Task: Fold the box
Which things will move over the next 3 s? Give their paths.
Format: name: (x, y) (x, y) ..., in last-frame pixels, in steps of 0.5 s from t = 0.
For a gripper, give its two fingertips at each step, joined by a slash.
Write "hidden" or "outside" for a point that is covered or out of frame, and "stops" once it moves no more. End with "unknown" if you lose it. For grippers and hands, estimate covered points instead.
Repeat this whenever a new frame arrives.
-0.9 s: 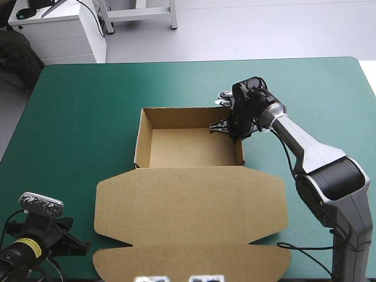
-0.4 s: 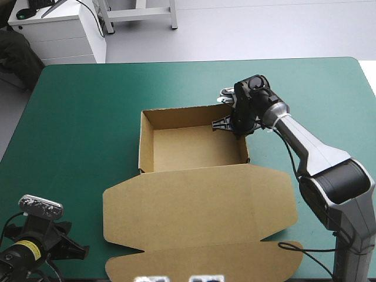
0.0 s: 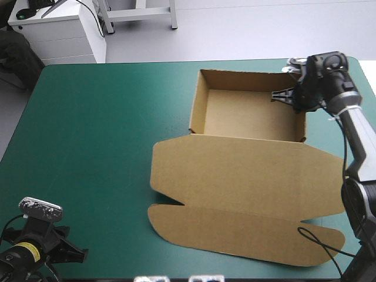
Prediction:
brown cardboard box with lid: (248, 169) (321, 171) (327, 181) stops
left gripper: (28, 219)/(69, 227) (28, 219)/(69, 227) (28, 219)/(69, 227) (28, 217)/(70, 225) (32, 208)/(73, 217) (31, 205)/(72, 213) (31, 204)/(72, 213)
right gripper: (296, 113)/(301, 113) (375, 125)/(375, 127) (375, 131)/(375, 134) (375, 125)/(375, 137) (366, 114)/(375, 123) (347, 150)/(374, 147) (314, 223)/(356, 216)

